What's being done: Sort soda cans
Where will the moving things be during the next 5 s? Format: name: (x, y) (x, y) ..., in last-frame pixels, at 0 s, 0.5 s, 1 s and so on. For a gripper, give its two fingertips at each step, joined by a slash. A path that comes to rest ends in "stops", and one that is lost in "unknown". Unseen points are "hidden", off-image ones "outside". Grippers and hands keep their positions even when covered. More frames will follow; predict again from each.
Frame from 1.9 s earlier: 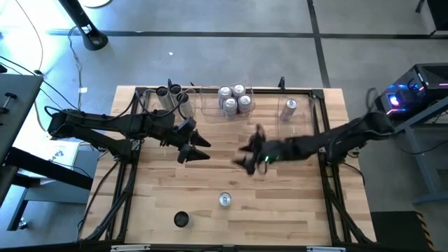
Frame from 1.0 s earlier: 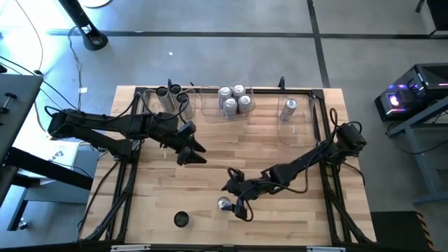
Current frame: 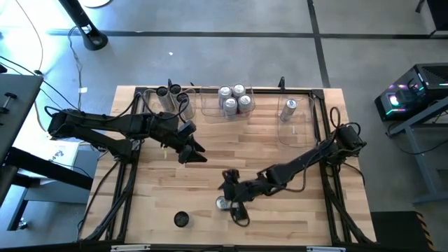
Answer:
silver soda can: (223, 203) (221, 200) (227, 181) hidden hidden hidden hidden hidden hidden (296, 104) (296, 104)
robot's left gripper: (205, 152)/(207, 161) (205, 152)/(207, 161) (205, 151)/(207, 160) (213, 139)/(213, 148) (215, 134)/(213, 144) (214, 134)/(213, 143) (214, 135)/(213, 143) (214, 135)/(213, 144) (214, 135)/(213, 143) (204, 159)/(202, 167) (172, 196)/(172, 210)
robot's right gripper: (221, 208)/(218, 189) (219, 210)/(216, 191) (221, 190)/(221, 180) (271, 129)/(279, 123) (299, 118)/(309, 117) (303, 107)/(312, 109) (302, 97)/(311, 99) (292, 98)/(304, 100) (291, 91)/(303, 93) (280, 77)/(293, 74) (266, 94)/(279, 88)

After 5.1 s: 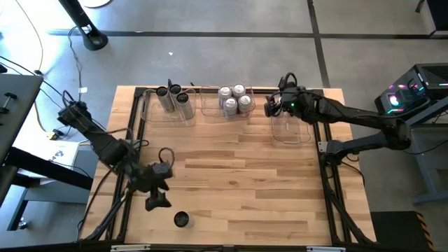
gray can with black top: (183, 219) (183, 219) (183, 219) hidden hidden hidden hidden (169, 105) stops
robot's left gripper: (169, 191)/(171, 207) (173, 196)/(173, 216) (179, 203)/(178, 224) (180, 208)/(180, 229) (187, 207)/(187, 226) (174, 165)/(177, 178) (149, 98)/(160, 105) (163, 98)/(172, 104) (167, 100)/(178, 107) (165, 88)/(178, 96) (188, 105)/(189, 109)
robot's right gripper: (266, 97)/(278, 91) (267, 105)/(279, 99) (270, 109)/(281, 103) (271, 111)/(282, 104) (271, 111)/(282, 104) (271, 112)/(282, 104) (271, 111)/(282, 105) (270, 110)/(282, 105) (269, 110)/(281, 105) (269, 105)/(281, 100) (279, 111)/(281, 109)

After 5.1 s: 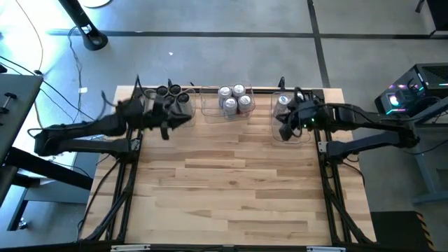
robot's left gripper: (191, 115)/(191, 116) (186, 125)/(186, 125) (188, 126)/(188, 126) (188, 129)/(188, 129) (188, 129)/(188, 129) (182, 129)/(182, 129) (173, 127)/(173, 127) (174, 136)/(174, 136) stops
robot's right gripper: (277, 116)/(277, 116) (271, 125)/(271, 125) (270, 129)/(270, 129) (275, 141)/(275, 141) (277, 145)/(277, 145) (276, 147)/(276, 147) (283, 140)/(283, 140) stops

